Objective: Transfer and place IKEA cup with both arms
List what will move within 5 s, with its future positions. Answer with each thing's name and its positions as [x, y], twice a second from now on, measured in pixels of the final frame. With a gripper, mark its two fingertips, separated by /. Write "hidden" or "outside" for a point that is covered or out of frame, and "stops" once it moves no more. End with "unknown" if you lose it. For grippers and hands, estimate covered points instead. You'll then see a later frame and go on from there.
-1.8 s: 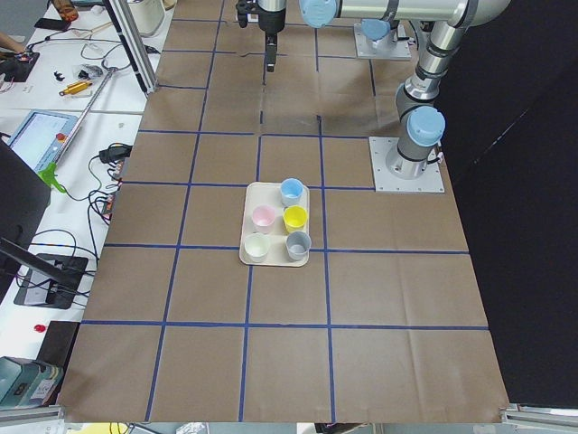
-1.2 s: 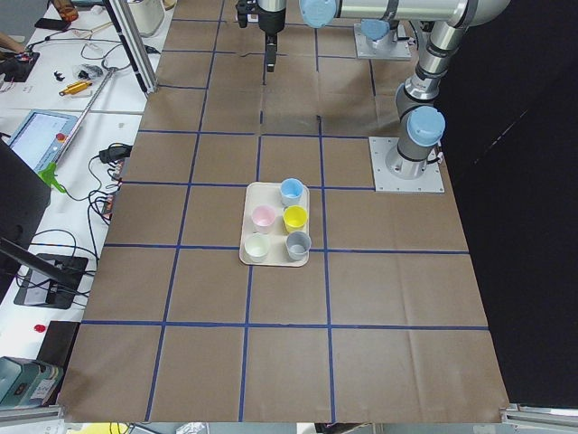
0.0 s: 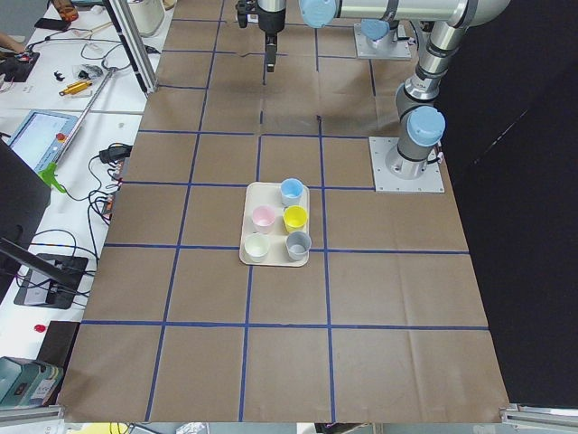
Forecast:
robot's left gripper: [271, 72]/[271, 54] [271, 71]/[271, 53] [271, 67]/[270, 46] [275, 69]/[277, 45] [276, 67]/[279, 39] [273, 42]/[274, 10] [271, 15]/outside [275, 6]/outside outside outside outside

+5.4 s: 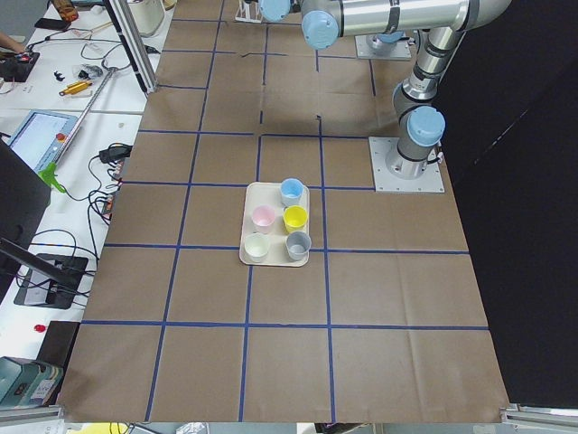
light blue cup: hidden hidden [279, 9] [276, 69] [270, 125] [259, 166] [261, 179] [264, 191] [267, 191] stops
robot's left gripper: outside outside outside [274, 58]/[274, 57] [272, 118]/[272, 117] [260, 157]/[261, 157] [259, 174]/[259, 173] [266, 182]/[266, 181] [266, 182]/[266, 180] [264, 184]/[265, 172] [262, 159]/[264, 140]

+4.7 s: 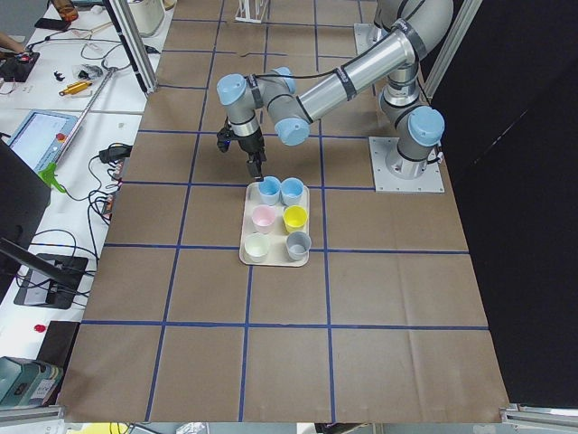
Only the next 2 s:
robot's left gripper: [261, 179]/[264, 161] [261, 136]/[265, 117] [260, 81]/[267, 64] [273, 75]/[279, 58] [276, 70]/[280, 52]

